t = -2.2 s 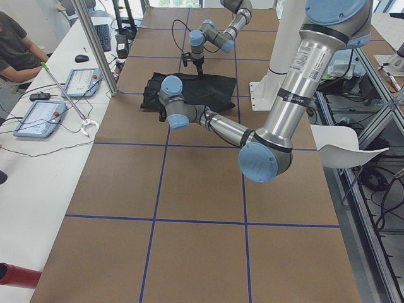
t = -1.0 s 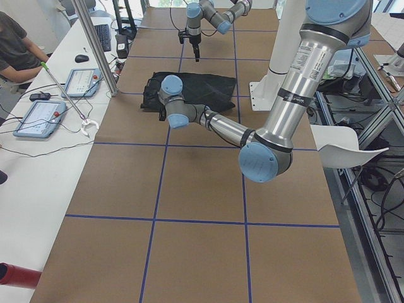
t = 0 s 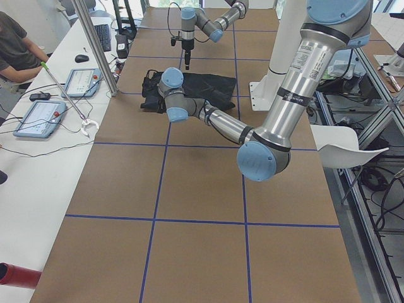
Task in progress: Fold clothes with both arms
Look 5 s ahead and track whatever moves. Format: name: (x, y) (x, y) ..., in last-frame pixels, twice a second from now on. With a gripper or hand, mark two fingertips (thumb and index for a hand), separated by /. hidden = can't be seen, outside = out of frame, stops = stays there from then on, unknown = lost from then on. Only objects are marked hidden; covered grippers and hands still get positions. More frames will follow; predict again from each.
robot's right gripper: (188, 70)/(189, 64) (198, 70)/(203, 67) (213, 78)/(218, 74) (220, 79)/(224, 75) (226, 82)/(230, 77) stops

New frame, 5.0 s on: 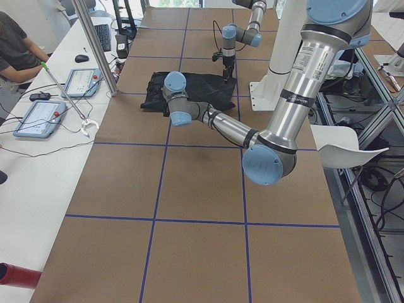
robot's left gripper: (165, 112)/(167, 96) (165, 112)/(167, 96) (166, 112)/(168, 95) (166, 111)/(168, 95) (166, 111)/(168, 95) (166, 112)/(168, 95) (166, 112)/(168, 95) (168, 109)/(170, 92) (194, 102)/(193, 86) (217, 106)/(215, 91) (229, 110)/(225, 96)

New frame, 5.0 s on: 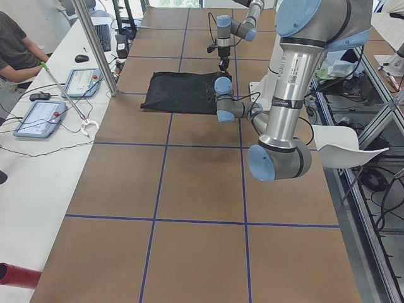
robot's left gripper: (229, 109)/(225, 95) (232, 110)/(229, 97) (234, 109)/(231, 98) (233, 104)/(232, 102) (230, 97)/(230, 97) (234, 95)/(234, 94) (243, 91)/(243, 91) (239, 80)/(239, 80) (215, 75)/(215, 75) (187, 82)/(187, 81) (172, 86)/(172, 85)
robot's right gripper: (225, 76)/(225, 76) (225, 76)/(225, 76) (225, 76)/(225, 76) (224, 76)/(225, 76) (226, 75)/(226, 75) (231, 70)/(232, 70) (239, 63)/(239, 62) (227, 58)/(227, 58) (209, 54)/(209, 54) (194, 57)/(194, 57) (180, 61)/(180, 61)

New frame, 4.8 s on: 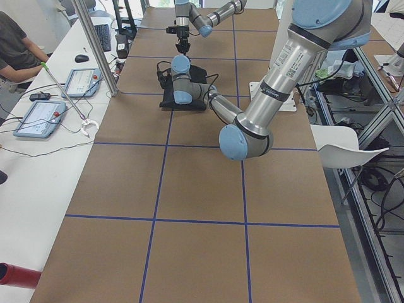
robot's left gripper: (175, 84)/(175, 84) (167, 90)/(167, 90) (165, 94)/(165, 94) (164, 93)/(164, 92) (160, 95)/(157, 85) (155, 102)/(150, 87) (152, 111)/(148, 96) (149, 108)/(145, 92) (149, 103)/(145, 87) (150, 101)/(146, 85) (151, 98)/(147, 82)
robot's right gripper: (183, 60)/(184, 60) (173, 65)/(173, 64) (170, 68)/(170, 68) (169, 69)/(170, 68) (163, 66)/(171, 65) (166, 72)/(175, 70) (171, 80)/(177, 75) (174, 82)/(179, 76) (177, 85)/(182, 79) (172, 81)/(177, 75) (168, 78)/(173, 71)

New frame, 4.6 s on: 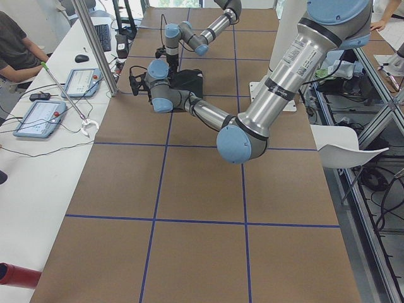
human hand on the right: (372, 25)/(371, 30) (375, 23)/(376, 27) (378, 22)/(382, 25) (381, 20)/(386, 23) (381, 20)/(386, 23) (381, 20)/(386, 23) outside outside outside outside outside
robot's left gripper: (151, 100)/(146, 84) (151, 98)/(147, 81) (152, 100)/(148, 83) (151, 117)/(147, 100) (151, 134)/(147, 117) (151, 137)/(147, 121) stops
robot's right gripper: (171, 81)/(176, 74) (167, 77)/(172, 70) (163, 75)/(168, 68) (166, 77)/(170, 71) (174, 84)/(177, 77) (175, 84)/(178, 76) (174, 84)/(176, 75) (173, 86)/(175, 78) (170, 85)/(172, 78) (169, 83)/(170, 78) (172, 85)/(173, 81)

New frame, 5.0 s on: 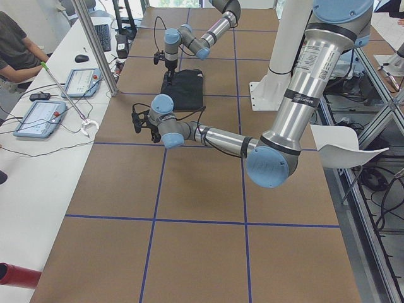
robot's left gripper: (153, 139)/(149, 122) (153, 138)/(149, 122) (153, 138)/(149, 122) (153, 138)/(149, 122) (153, 138)/(149, 121) (153, 137)/(149, 121) (153, 137)/(149, 121) (151, 137)/(149, 121) (142, 143)/(144, 126) (136, 159)/(143, 142) (135, 185)/(148, 168)
robot's right gripper: (172, 85)/(173, 81) (170, 82)/(171, 81) (170, 82)/(170, 80) (173, 84)/(173, 83) (172, 84)/(173, 82) (170, 82)/(170, 80) (166, 78)/(167, 76) (156, 64)/(157, 63) (152, 47)/(153, 46) (160, 34)/(162, 29) (175, 22)/(176, 18)

